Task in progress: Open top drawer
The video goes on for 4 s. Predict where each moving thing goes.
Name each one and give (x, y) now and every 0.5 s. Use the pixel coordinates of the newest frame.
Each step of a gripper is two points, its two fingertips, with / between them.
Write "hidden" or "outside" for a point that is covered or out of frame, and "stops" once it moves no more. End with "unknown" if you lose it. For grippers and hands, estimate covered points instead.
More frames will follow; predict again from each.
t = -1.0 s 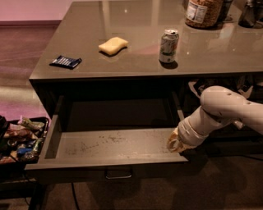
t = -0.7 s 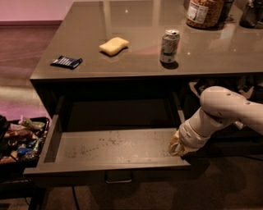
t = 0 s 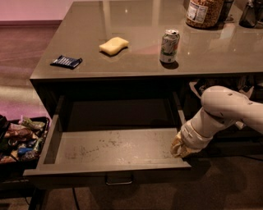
gray drawer with metal handle: (118, 139) (118, 141) (118, 144) (118, 146) (118, 148) stops
robot gripper: (171, 153)/(175, 157) (174, 157)/(178, 161) (178, 160)/(182, 165) (178, 163)/(182, 167) (181, 168)/(185, 173) (165, 148)/(168, 153) (168, 129)/(170, 133) (185, 115)/(186, 120) (215, 107)/(215, 112)

